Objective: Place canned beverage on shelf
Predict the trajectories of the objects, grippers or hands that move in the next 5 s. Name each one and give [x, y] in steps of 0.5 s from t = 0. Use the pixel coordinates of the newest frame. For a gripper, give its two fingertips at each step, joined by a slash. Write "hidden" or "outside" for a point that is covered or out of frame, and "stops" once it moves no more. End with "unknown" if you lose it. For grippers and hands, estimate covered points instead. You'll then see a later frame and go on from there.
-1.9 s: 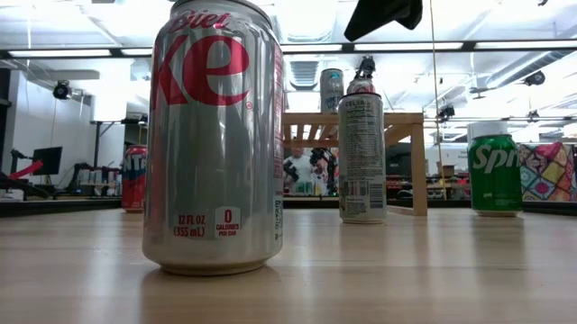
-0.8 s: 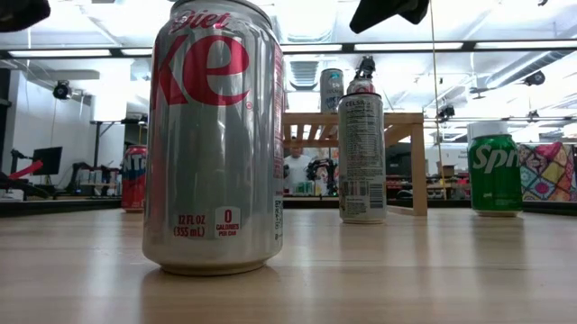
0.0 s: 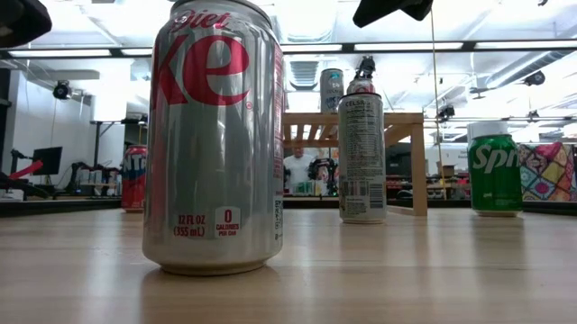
red soda can: hidden hidden [173, 0] [233, 0] hidden hidden hidden hidden hidden hidden hidden
robot's left gripper: outside outside outside [249, 22]/[240, 19] [245, 56]/[242, 49] [237, 62]/[236, 52] [236, 63]/[236, 53] [244, 68]/[246, 58] stops

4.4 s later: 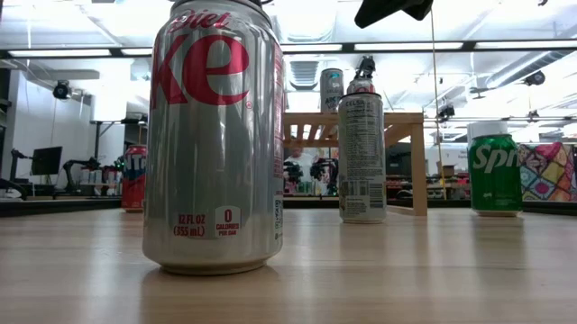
red soda can: hidden hidden hidden hidden hidden hidden hidden [258, 53] [258, 62] [263, 71] [292, 92]
robot's left gripper: [247, 70]/[248, 61] [247, 70]/[248, 61] [247, 71]/[249, 59] [243, 45]/[242, 31] [214, 27]/[212, 14] [215, 47]/[215, 40] [222, 59]/[221, 59] [232, 80]/[232, 80] [235, 74]/[235, 74] [243, 73]/[243, 73] [248, 80]/[248, 80]
robot's right gripper: [360, 25]/[360, 25] [360, 25]/[360, 25] [360, 25]/[360, 25] [349, 17]/[349, 17] [323, 24]/[323, 24] [300, 40]/[300, 40] [288, 49]/[288, 49] [290, 56]/[290, 56] [293, 69]/[293, 69] [295, 75]/[295, 75] [294, 75]/[294, 75]

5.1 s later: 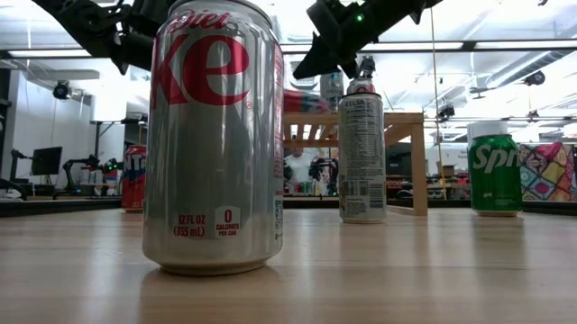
red soda can: [302, 99] [307, 101] [312, 103] [314, 102] [316, 101] [318, 100] [314, 91] [310, 81] [306, 73] stops
robot's left gripper: [247, 84]/[247, 84] [246, 67]/[246, 67] [242, 52]/[242, 52] [222, 25]/[222, 25] [223, 28]/[223, 28] [223, 28]/[223, 28] [223, 28]/[223, 28] [223, 29]/[223, 28] [247, 50]/[247, 43] [267, 60]/[266, 52] [280, 63]/[281, 55]
robot's right gripper: [296, 76]/[296, 76] [314, 44]/[314, 44] [319, 73]/[319, 73] [313, 86]/[313, 86] [317, 86]/[314, 88] [327, 96]/[321, 99] [331, 116]/[323, 119] [325, 104]/[320, 108] [312, 83]/[306, 86] stops

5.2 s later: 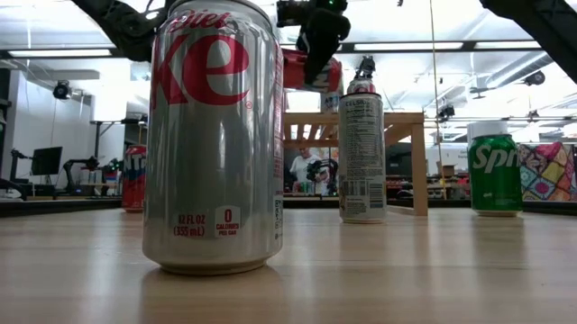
red soda can: [304, 70] [300, 68] [263, 2] [260, 1] [257, 0] hidden hidden hidden hidden [257, 11] [273, 68]
robot's left gripper: [280, 62]/[280, 55] [275, 59]/[275, 51] [233, 5]/outside outside outside outside outside outside outside outside outside
robot's right gripper: [310, 82]/[305, 84] [310, 73]/[305, 77] outside/[309, 0] outside outside outside outside outside outside outside/[262, 2] [253, 58]/[265, 68]

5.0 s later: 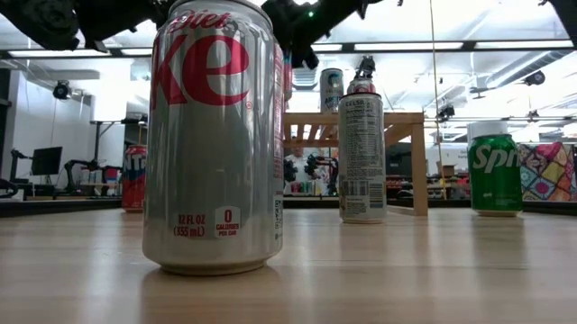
red soda can: [273, 68] [269, 86] [269, 86] [269, 87] [269, 87] [270, 87] [270, 87] [270, 87] [267, 87] hidden hidden
robot's left gripper: outside outside outside outside [204, 9]/outside [225, 36]/[218, 24] [231, 45]/[230, 45] stops
robot's right gripper: [253, 58]/[265, 68] [251, 82]/[265, 89] [251, 84]/[267, 92] [250, 84]/[268, 92] [250, 56]/[267, 65] [269, 35]/[281, 45] [280, 67]/[281, 68] [279, 73]/[279, 74] [276, 79]/[276, 79] [273, 82]/[273, 82] [276, 85]/[276, 85]

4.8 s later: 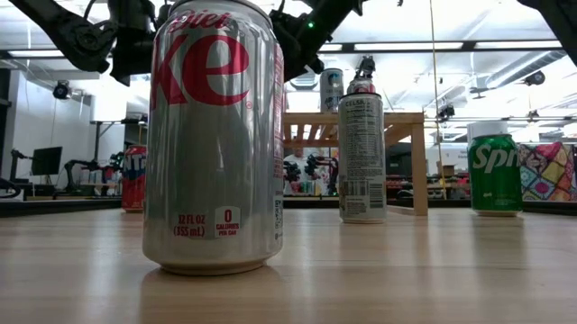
robot's left gripper: [231, 44]/[231, 44] [232, 50]/[232, 50] [236, 68]/[236, 68] [245, 84]/[245, 84] [251, 86]/[251, 86] [251, 90]/[251, 90] [239, 63]/[239, 63] [219, 20]/[219, 20] outside outside outside
robot's right gripper: [273, 85]/[273, 85] [280, 82]/[280, 82] [282, 74]/[282, 74] [282, 73]/[282, 73] [282, 74]/[282, 74] [285, 76]/[285, 76] [291, 92]/[291, 92] [293, 63]/[293, 63] [297, 38]/[297, 38] [340, 41]/[340, 41] [409, 41]/[409, 41]

